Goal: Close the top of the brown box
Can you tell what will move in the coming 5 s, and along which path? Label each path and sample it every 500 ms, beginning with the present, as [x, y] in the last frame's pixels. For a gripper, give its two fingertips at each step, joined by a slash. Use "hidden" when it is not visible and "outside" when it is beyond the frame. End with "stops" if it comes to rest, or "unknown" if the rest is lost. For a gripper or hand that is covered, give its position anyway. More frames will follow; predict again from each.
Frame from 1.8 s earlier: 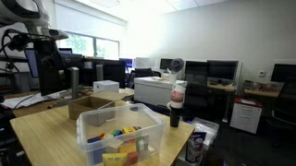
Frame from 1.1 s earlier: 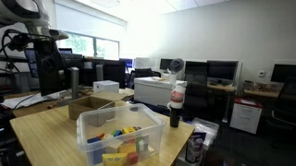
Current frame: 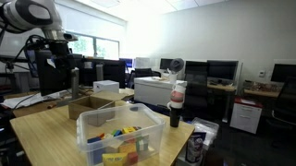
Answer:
gripper: [74, 77]/[65, 78] [86, 75]/[76, 76] [90, 76]/[81, 76] [91, 77]/[81, 77] [100, 79]/[91, 79] [109, 79]/[100, 79] [113, 80]/[103, 80] [113, 82]/[104, 81] [116, 84]/[107, 84] [118, 86]/[109, 86] [119, 88]/[111, 87]

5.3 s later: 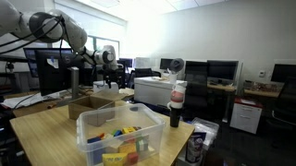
gripper: [120, 89]/[111, 88] [120, 91]/[112, 90] [118, 95]/[113, 94] [115, 92]/[114, 92] [114, 86]/[113, 86] [115, 85]/[115, 85] [117, 89]/[116, 89] [117, 94]/[117, 94] [113, 94]/[113, 94] [110, 91]/[109, 91] [108, 87]/[108, 87]

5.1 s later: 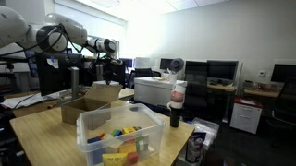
brown cardboard box: [91, 107] [90, 106] [90, 106] [90, 106] [89, 106] [87, 108] [85, 112] [84, 113] [84, 113] stops
gripper: [108, 86]/[108, 86] [107, 85]/[107, 85] [103, 86]/[103, 86] [102, 86]/[102, 86] [97, 86]/[97, 86] [93, 93]/[93, 93] [88, 102]/[88, 102] [85, 104]/[85, 104] [86, 102]/[85, 102] stops

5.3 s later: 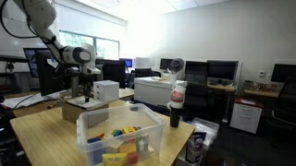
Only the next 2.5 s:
gripper: [87, 102]/[87, 102] [88, 101]/[89, 101] [91, 98]/[92, 97] [96, 88]/[93, 87] [100, 83]/[93, 83] [99, 78]/[89, 78]

